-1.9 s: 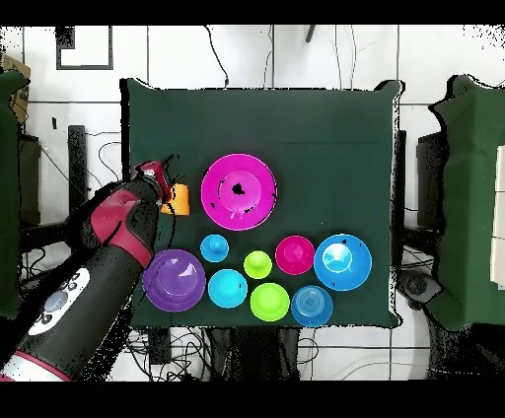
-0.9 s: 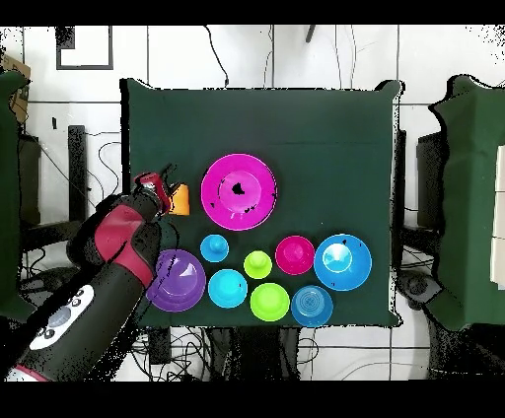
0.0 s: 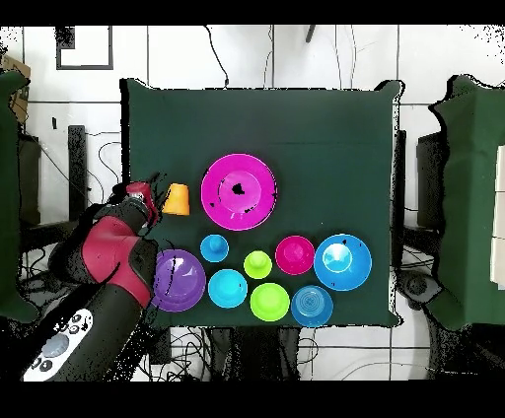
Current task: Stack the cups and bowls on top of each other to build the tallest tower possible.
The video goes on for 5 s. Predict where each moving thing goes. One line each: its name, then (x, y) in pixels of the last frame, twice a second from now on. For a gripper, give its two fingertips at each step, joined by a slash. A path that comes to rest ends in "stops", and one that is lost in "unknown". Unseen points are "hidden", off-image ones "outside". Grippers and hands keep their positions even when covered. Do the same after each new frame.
gripper: (163, 176)/(166, 190) (162, 178)/(166, 191) (163, 181)/(166, 194) (169, 189)/(173, 201) (174, 191)/(177, 203) (177, 190)/(181, 202) (173, 190)/(177, 202) (169, 189)/(173, 201) (175, 200)/(179, 212) (175, 204)/(180, 216) (177, 208)/(182, 219)

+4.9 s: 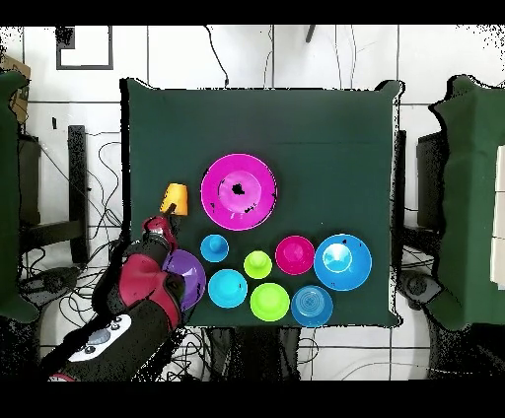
gripper: (176, 207)/(181, 218) (177, 208)/(182, 218) (175, 208)/(180, 219) (174, 208)/(179, 219) (174, 208)/(179, 219) (175, 208)/(179, 218) (183, 205)/(187, 216) (195, 194)/(197, 206) (184, 185)/(186, 198) (172, 176)/(174, 189) (169, 174)/(171, 188)

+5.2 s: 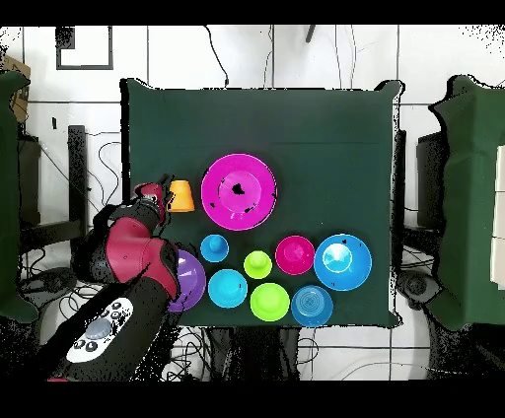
orange cup: (181, 196) (181, 196) (179, 196) (169, 193) (157, 183) (152, 176) (151, 174) (153, 177) (156, 181) (160, 185) (163, 189)
gripper: (171, 178)/(173, 191) (174, 188)/(177, 200) (176, 191)/(179, 203) (182, 194)/(186, 205) (188, 199)/(192, 210) (179, 196)/(182, 208) (165, 190)/(167, 203) (167, 199)/(167, 214) (175, 231)/(174, 247) (164, 241)/(165, 258) (174, 236)/(176, 251)

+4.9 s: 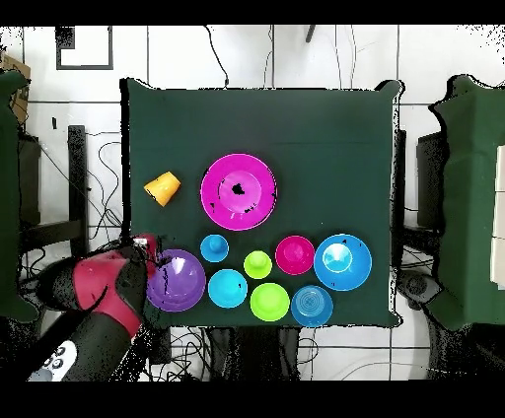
purple bowl: (174, 281) (174, 286) (174, 291) stops
gripper: (173, 238)/(175, 253) (172, 233)/(173, 245) (177, 230)/(176, 240) (182, 229)/(179, 239) (169, 231)/(166, 240) (134, 228)/(130, 237) (131, 213)/(128, 221) (152, 220)/(153, 228) (150, 218)/(151, 225) (134, 207)/(137, 214) (137, 204)/(140, 211)

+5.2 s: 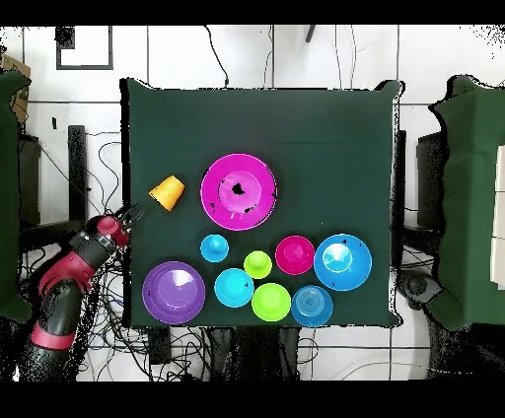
gripper: (140, 204)/(144, 211) (149, 201)/(153, 208) (147, 197)/(151, 204) (144, 194)/(149, 201) (154, 195)/(159, 203) (158, 195)/(163, 202) (157, 192)/(160, 199) (156, 168)/(155, 174) (205, 124)/(199, 131) (213, 116)/(205, 125) (186, 144)/(180, 155)

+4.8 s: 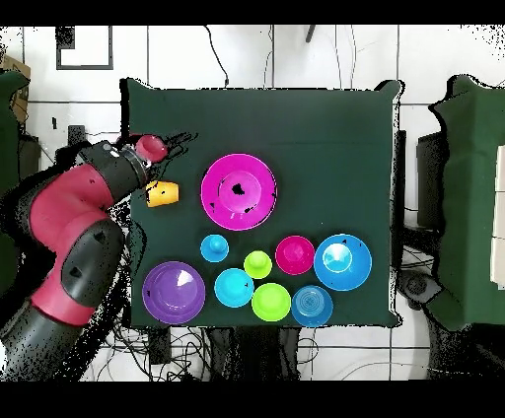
gripper: (188, 140)/(181, 151) (186, 161)/(180, 173) (191, 156)/(186, 167) (188, 141)/(182, 149) (175, 136)/(168, 143) (164, 140)/(157, 148) (151, 147)/(145, 154) (150, 166)/(145, 173) (163, 184)/(158, 191) (183, 182)/(178, 188) (184, 170)/(177, 176)

